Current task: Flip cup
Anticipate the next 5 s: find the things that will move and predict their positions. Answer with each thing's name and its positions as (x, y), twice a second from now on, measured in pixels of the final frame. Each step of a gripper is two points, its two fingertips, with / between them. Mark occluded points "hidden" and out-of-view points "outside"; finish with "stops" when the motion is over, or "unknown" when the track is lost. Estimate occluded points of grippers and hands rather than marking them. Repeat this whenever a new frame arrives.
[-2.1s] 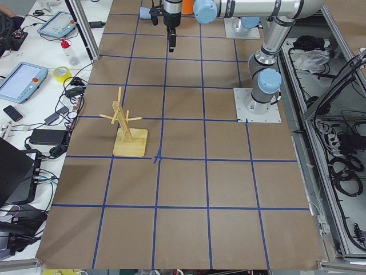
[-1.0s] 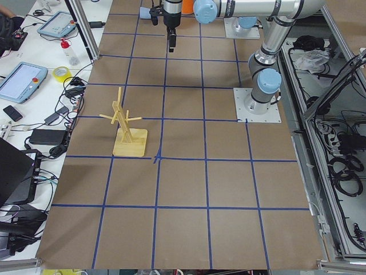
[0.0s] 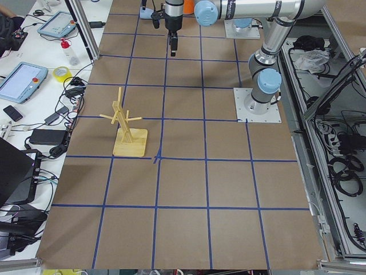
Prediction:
light blue cup: (146, 13) (146, 13) (146, 13) (146, 13) (146, 13) (147, 12) (148, 16) (150, 30) (155, 45) (158, 53) (160, 59)
robot's left gripper: (173, 57)/(171, 46) (173, 57)/(171, 47) (173, 57)/(171, 47) (172, 57)/(171, 47) (172, 57)/(170, 47) (171, 58)/(169, 47) (172, 58)/(169, 48) (171, 68)/(168, 57) (171, 72)/(168, 61) (174, 72)/(171, 61) (178, 73)/(176, 61)
robot's right gripper: (144, 11)/(145, 4) (144, 15)/(145, 8) (143, 17)/(144, 10) (143, 20)/(144, 14) (144, 21)/(145, 16) (150, 19)/(150, 17) (149, 23)/(148, 21) (153, 37)/(151, 35) (158, 52)/(156, 51) (161, 60)/(158, 59) (162, 66)/(158, 66)

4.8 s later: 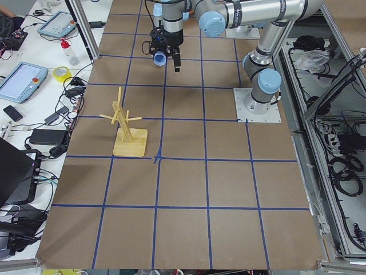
light blue cup: (160, 58) (160, 61) (159, 63) stops
robot's left gripper: (178, 72)/(175, 61) (178, 73)/(175, 62) (179, 73)/(176, 61) (179, 74)/(177, 63) (177, 76)/(176, 64) (169, 73)/(168, 61) (159, 70)/(158, 56) (156, 72)/(155, 58) (156, 71)/(155, 58) (158, 68)/(157, 55) (158, 64)/(157, 57)
robot's right gripper: (162, 64)/(159, 64) (161, 67)/(158, 67) (162, 67)/(157, 67) (165, 65)/(153, 63) (164, 62)/(151, 59) (160, 47)/(147, 44) (161, 20)/(150, 16) (164, 3)/outside outside outside outside

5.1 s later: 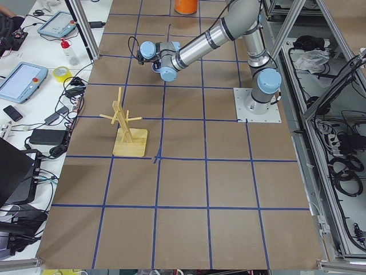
light blue cup: (158, 65) (149, 68) (139, 72) (132, 77) (133, 88) (135, 90) (138, 92) stops
robot's left gripper: (157, 63)/(157, 58) (149, 59)/(149, 58) (140, 62)/(140, 61) (132, 75)/(132, 75) (134, 84)/(134, 83) (138, 87)/(138, 86) (139, 87)/(139, 87) (139, 87)/(142, 78) (144, 68)/(146, 57) (163, 52)/(162, 42) (169, 51)/(168, 40)

